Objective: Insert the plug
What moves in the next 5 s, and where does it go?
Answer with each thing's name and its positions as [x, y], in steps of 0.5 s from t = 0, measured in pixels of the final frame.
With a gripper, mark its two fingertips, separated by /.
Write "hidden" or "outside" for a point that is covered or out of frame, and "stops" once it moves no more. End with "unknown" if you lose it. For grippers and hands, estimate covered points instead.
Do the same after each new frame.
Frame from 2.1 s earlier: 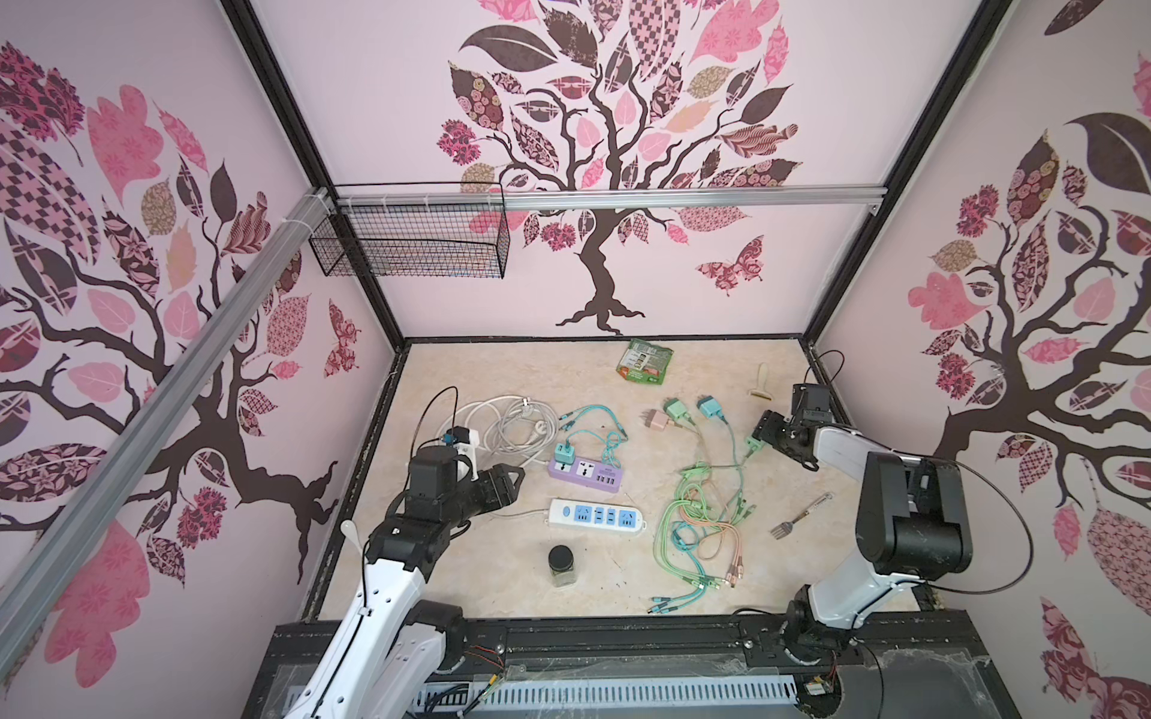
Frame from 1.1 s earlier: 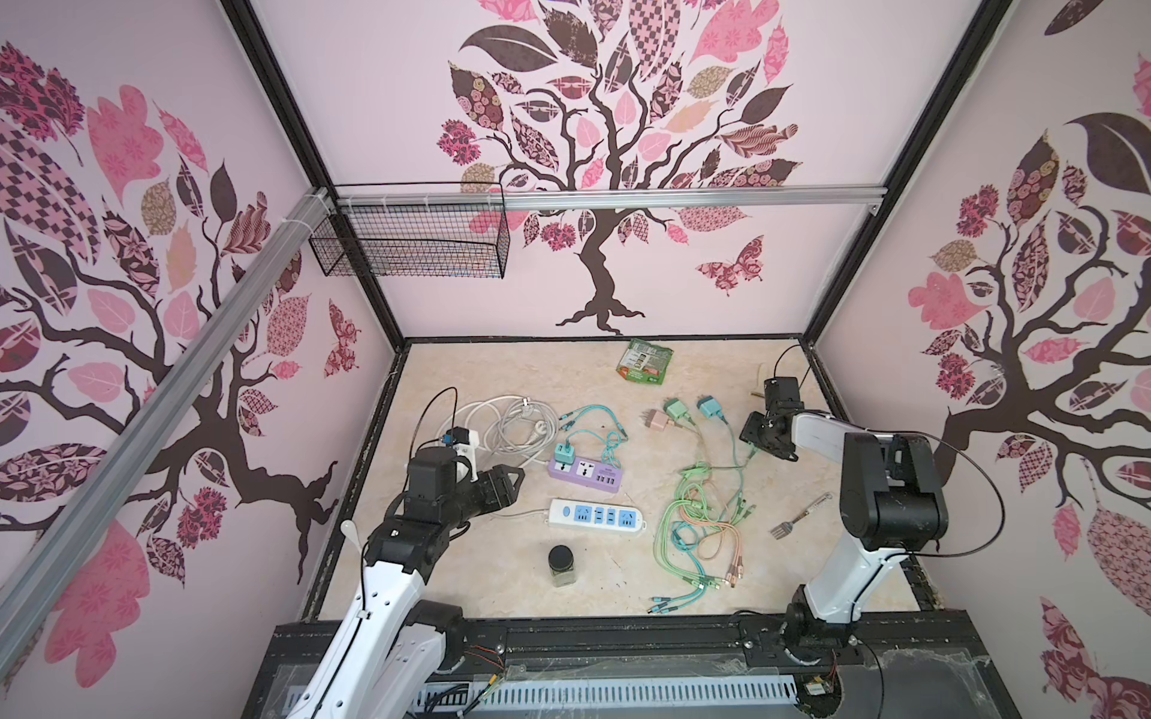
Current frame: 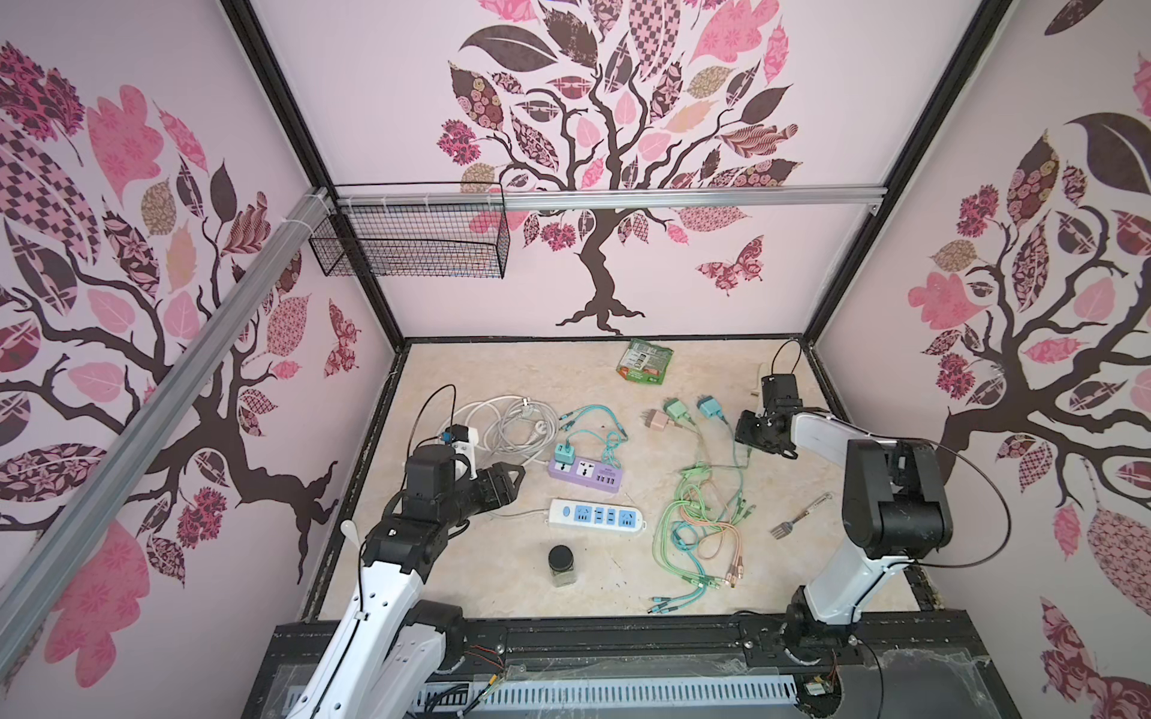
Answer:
green charger plug: hidden hidden [655, 413] [645, 425] [631, 442] [622, 451] [621, 453] [621, 453] [622, 451] [625, 427] [631, 417]
robot's left gripper: [497, 479]/[523, 471] [514, 472]/[538, 464] [533, 464]/[552, 456] [569, 454]/[586, 449] [586, 454]/[602, 451] [600, 456]/[614, 454] [607, 456]/[616, 454] [610, 456]/[616, 454] [608, 453]/[614, 452] [613, 424]/[618, 424] [616, 417]/[619, 418]
robot's right gripper: [737, 432]/[754, 438] [702, 396]/[721, 395] [655, 414]/[672, 403] [638, 439]/[650, 423] [620, 460]/[629, 440] [614, 468]/[622, 446] [613, 469]/[620, 447] [613, 466]/[622, 441] [633, 464]/[659, 432] [639, 479]/[655, 458] [649, 453]/[655, 441]

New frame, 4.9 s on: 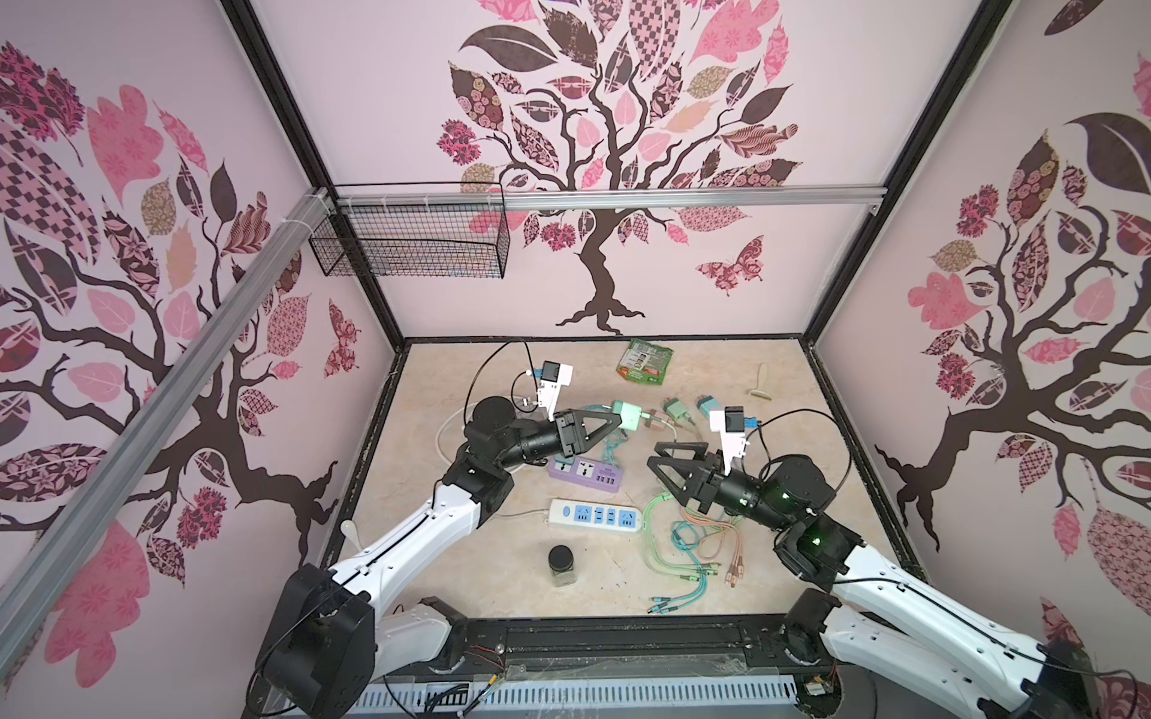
green charger plug: [628, 415] [642, 421] [645, 419] [646, 419] [646, 419] [646, 420] [642, 422] [622, 390] [614, 336] [597, 299] [587, 296]
robot's left gripper: [615, 418]/[619, 419] [630, 422]/[632, 424] [635, 420]/[635, 423] [634, 420]/[634, 424] [636, 421]/[635, 425] [636, 423]/[637, 428] [623, 434]/[630, 442] [564, 450]/[580, 450] [546, 470]/[566, 468] [536, 486]/[556, 485] [532, 490]/[552, 489]
robot's right gripper: [649, 460]/[656, 447] [646, 444]/[647, 432] [648, 436]/[647, 426] [648, 427]/[647, 419] [647, 425]/[645, 419] [645, 426]/[646, 421] [644, 426]/[648, 421] [622, 393]/[631, 388] [620, 326]/[630, 322] [594, 302]/[603, 298] [587, 285]/[596, 280]

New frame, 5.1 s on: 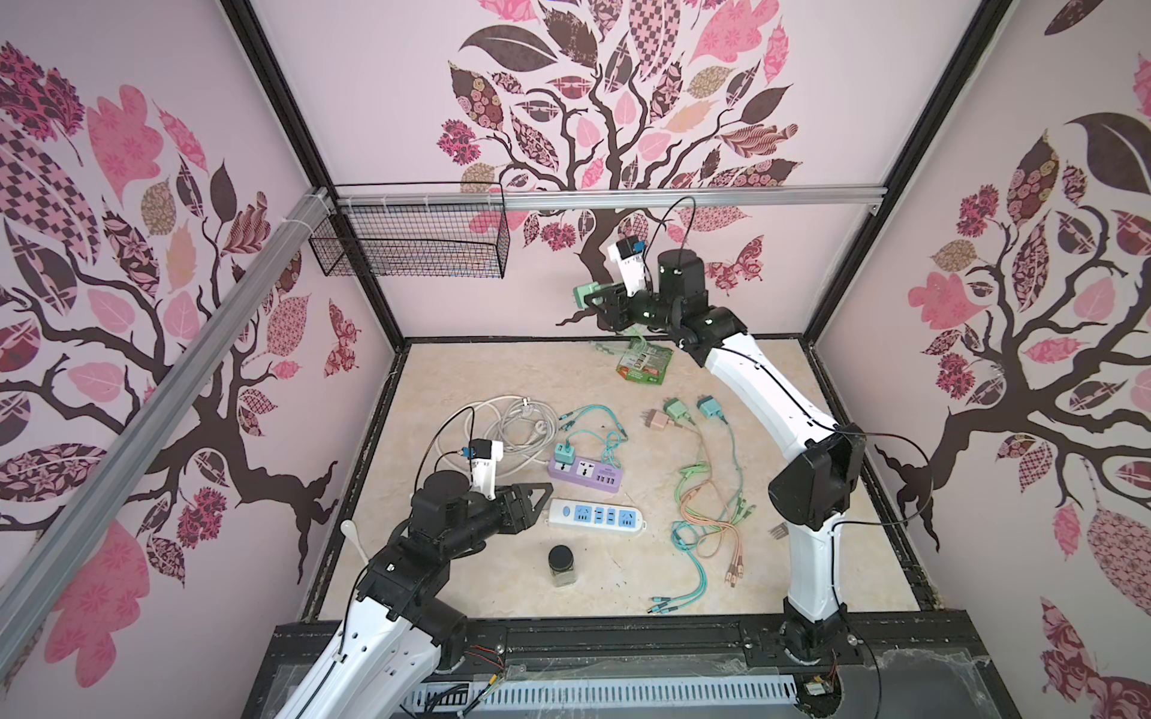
green charger plug: [586, 297] [596, 397] [602, 414] [603, 434] [597, 448] [597, 448] [595, 448] [592, 451] stops
robot's left gripper: [532, 490]/[552, 488] [530, 494]/[551, 490] [534, 488]/[554, 481] [527, 472]/[543, 462] [540, 469]/[551, 461] stops
robot's right gripper: [585, 299]/[593, 295] [597, 397]/[604, 395] [604, 404]/[611, 399] [605, 438]/[611, 432] [595, 452]/[600, 443] [595, 452]/[600, 443] [590, 456]/[595, 446] stops

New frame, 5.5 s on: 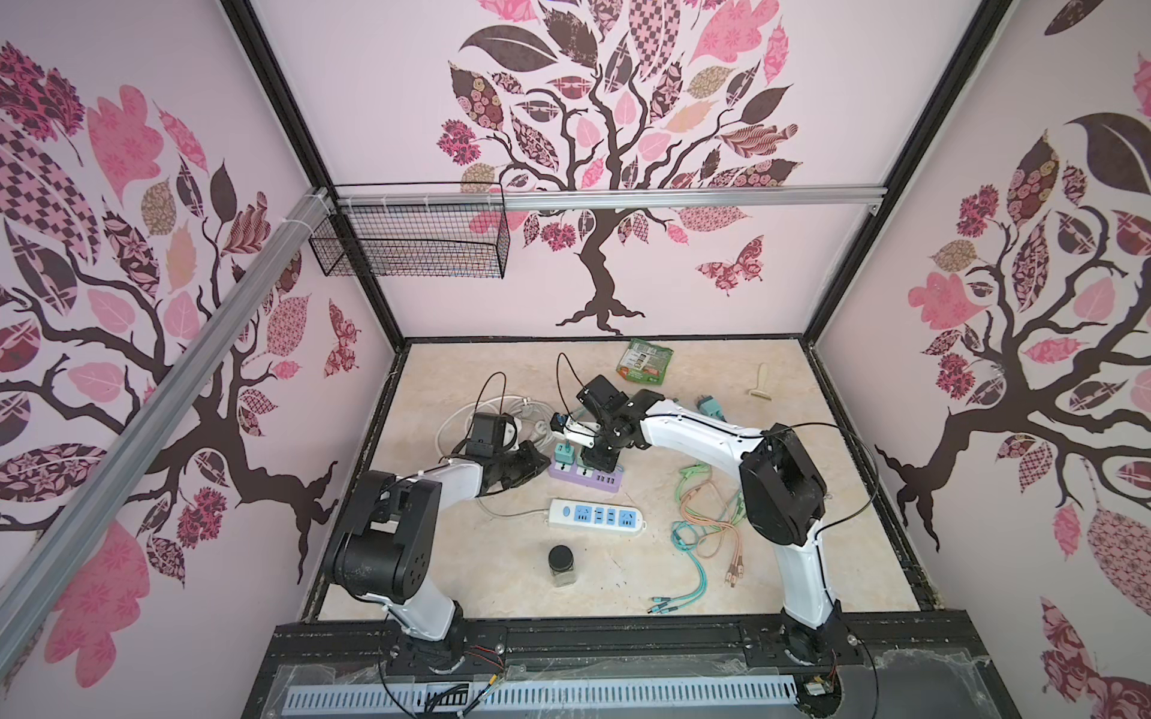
robot's left gripper: [544, 464]/[549, 460] [543, 466]/[548, 462] [534, 453]/[541, 448] [514, 456]/[531, 447] [510, 462]/[527, 453] [510, 462]/[527, 454] [510, 465]/[527, 456] stops
robot's right gripper: [586, 464]/[590, 453] [587, 463]/[590, 453] [587, 464]/[591, 453] [585, 464]/[590, 453] [581, 465]/[586, 453] [579, 470]/[589, 448] [590, 485]/[603, 458] [605, 500]/[618, 470] [628, 453]/[651, 427] [664, 414]/[693, 403] [678, 412]/[705, 408]

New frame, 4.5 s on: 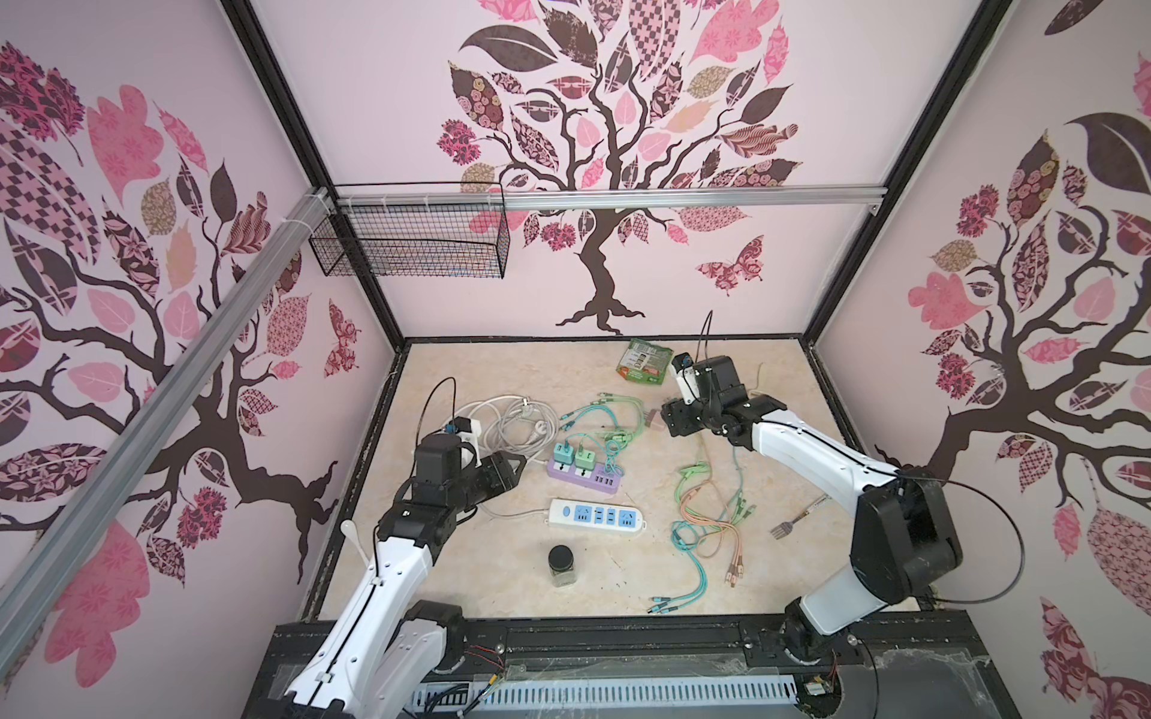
pink charger plug: [658, 421] [658, 421] [658, 421] hidden hidden hidden hidden hidden [659, 411] [655, 404] [628, 419]
robot's left gripper: [506, 468]/[524, 460] [504, 472]/[523, 464] [503, 472]/[522, 464] [501, 473]/[521, 466] [499, 475]/[519, 467] [498, 475]/[518, 467] [498, 476]/[518, 468] [496, 477]/[516, 469] [499, 471]/[522, 463] [518, 447]/[541, 441] [563, 432]/[581, 429]
robot's right gripper: [664, 414]/[693, 403] [678, 412]/[705, 408] [660, 408]/[682, 400] [648, 431]/[666, 418] [649, 431]/[667, 416] [648, 427]/[666, 412] [647, 427]/[664, 412] [647, 427]/[660, 416] [658, 427]/[671, 419] [652, 407]/[667, 396] [629, 420]/[642, 404]

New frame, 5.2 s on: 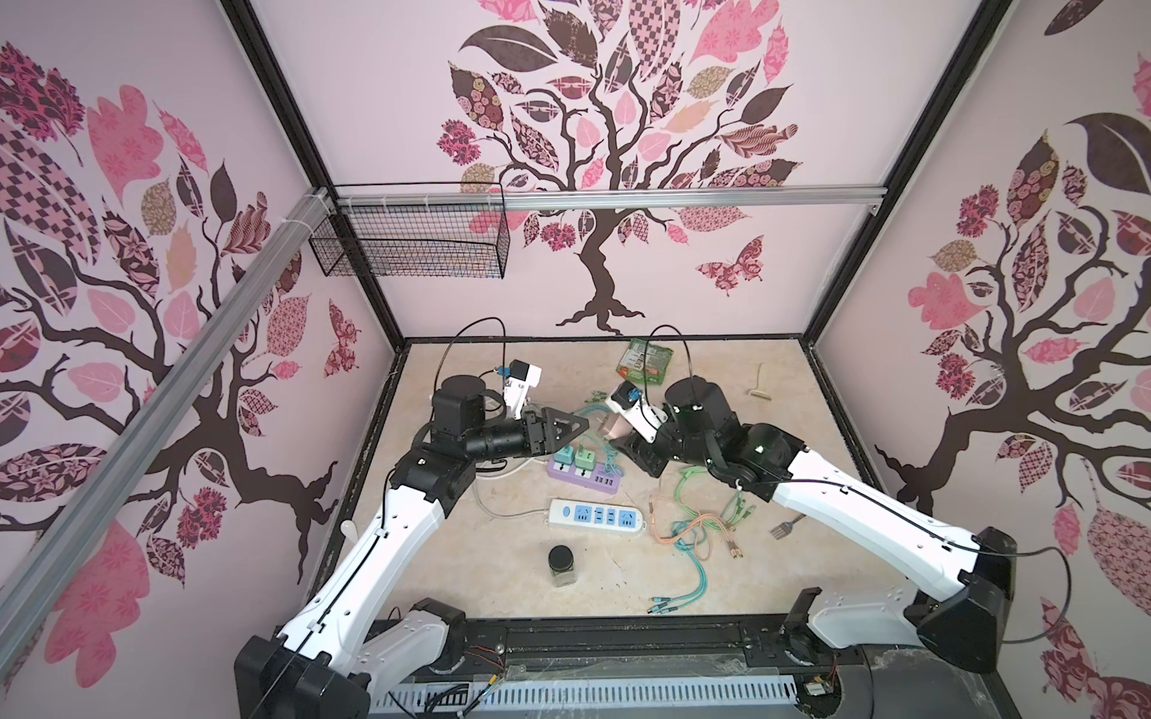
robot's left gripper: [571, 428]/[587, 425] [582, 436]/[594, 432] [588, 440]/[597, 437] [591, 440]/[596, 439] [593, 429]/[598, 428] [598, 409]/[601, 410] [617, 425]/[617, 432] [614, 427]/[614, 435] [611, 427]/[611, 436] [611, 427]/[611, 436] [605, 431]/[609, 447]
robot's right gripper: [612, 442]/[624, 424] [596, 456]/[607, 435] [594, 458]/[605, 436] [594, 458]/[606, 433] [622, 465]/[643, 431] [632, 485]/[637, 464] [629, 458]/[627, 440] [632, 450]/[627, 435] [627, 443]/[622, 431] stops

